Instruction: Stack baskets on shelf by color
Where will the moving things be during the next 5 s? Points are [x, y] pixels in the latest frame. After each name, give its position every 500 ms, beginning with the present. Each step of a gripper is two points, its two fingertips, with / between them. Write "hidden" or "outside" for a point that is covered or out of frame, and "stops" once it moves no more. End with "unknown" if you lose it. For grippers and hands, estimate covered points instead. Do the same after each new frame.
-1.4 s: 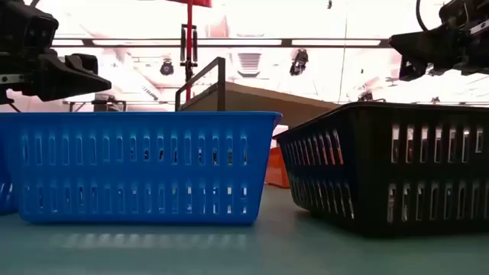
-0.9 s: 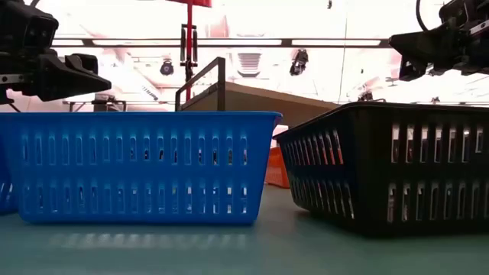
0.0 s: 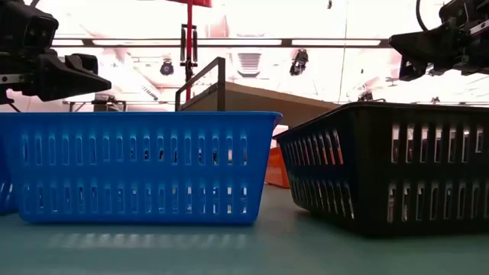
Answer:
robot's left gripper: [115, 96]/[114, 96] [115, 96]/[114, 96] [116, 94]/[116, 95] [123, 34]/[122, 34] outside outside outside outside outside outside [166, 81]/[154, 68]
robot's right gripper: [387, 52]/[387, 52] [387, 51]/[387, 52] [387, 52]/[387, 52] [386, 53]/[386, 53] [384, 54]/[384, 54] [385, 42]/[385, 42] [387, 38]/[387, 38] [395, 7]/[395, 7] outside outside outside

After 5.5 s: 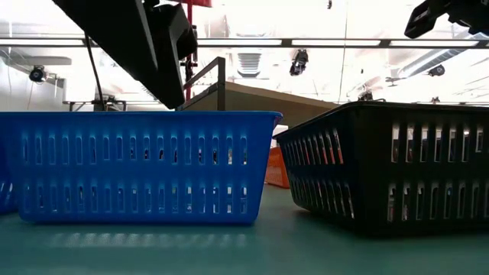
blue plastic basket: [138, 167] [138, 167] [141, 147] [153, 50] hidden [275, 35] [272, 51] [268, 67] [266, 79] stops
black plastic basket: [401, 168] [401, 168] [409, 168] [447, 165] stops
robot's left gripper: [171, 107]/[145, 86] [168, 151]/[142, 142] [154, 147]/[149, 146] outside outside [262, 31]/[262, 31] [258, 51]/[257, 51] [257, 57]/[253, 58] outside outside outside
robot's right gripper: outside outside outside outside outside outside outside outside [381, 5]/[381, 5] [349, 23]/[349, 23] [346, 8]/[346, 8]

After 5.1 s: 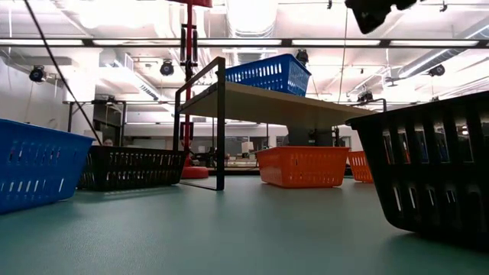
blue plastic basket: [266, 79] [262, 79] [258, 79] [254, 79] [252, 78] [249, 77] [244, 76] [240, 74] stops
robot's right gripper: [344, 3]/[344, 3] [320, 48]/[320, 48] [287, 66]/[287, 66] [280, 48]/[280, 48] [296, 85]/[296, 85] [274, 89]/[274, 89] [260, 84]/[260, 84] [276, 58]/[276, 58] [283, 35]/[283, 35] [275, 69]/[275, 69] [290, 62]/[290, 62]

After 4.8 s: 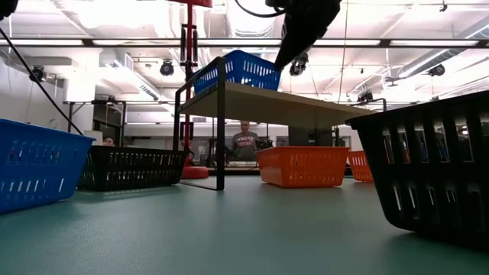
orange plastic basket: [303, 167] [303, 167] [303, 167] [303, 167] [303, 167] [303, 167] [308, 157] [322, 120] [348, 9] [319, 2] [316, 13]
robot's right gripper: [276, 69]/[276, 69] [312, 56]/[312, 56] [326, 100]/[326, 100] [320, 125]/[320, 125] [311, 126]/[310, 123] [314, 153]/[312, 148] [321, 160]/[320, 159] [352, 96]/[352, 96] outside outside [341, 1]/[341, 1]

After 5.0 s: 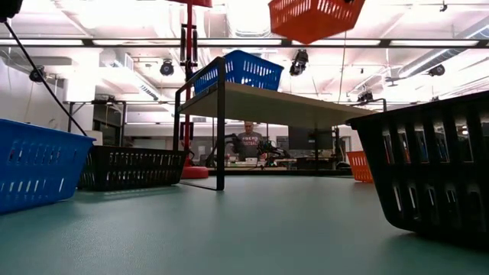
orange plastic basket: [316, 13] [308, 38] [303, 53] [299, 67] [298, 79] [296, 86] [297, 86] stops
robot's right gripper: [341, 1]/[341, 1] [329, 34]/[329, 34] [315, 74]/[315, 74] [317, 65]/[317, 65] [315, 77]/[315, 77] [313, 86]/[313, 86] [314, 86]/[313, 86] [319, 72]/[312, 74] [321, 17]/[316, 25] outside [395, 0]/[394, 1]

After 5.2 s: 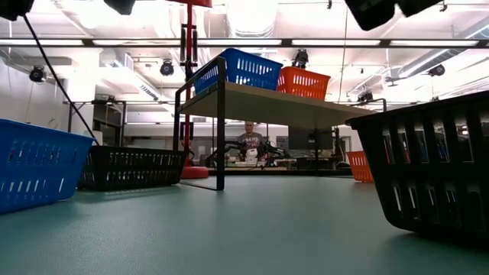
black plastic basket: [447, 165] [447, 165] [447, 165] [447, 165] [445, 159] [437, 131] [401, 80] [340, 2] hidden [321, 4] [322, 16]
robot's right gripper: outside outside outside outside [474, 113]/[451, 140] [434, 142]/[433, 143] outside outside outside outside [345, 29]/[345, 29]

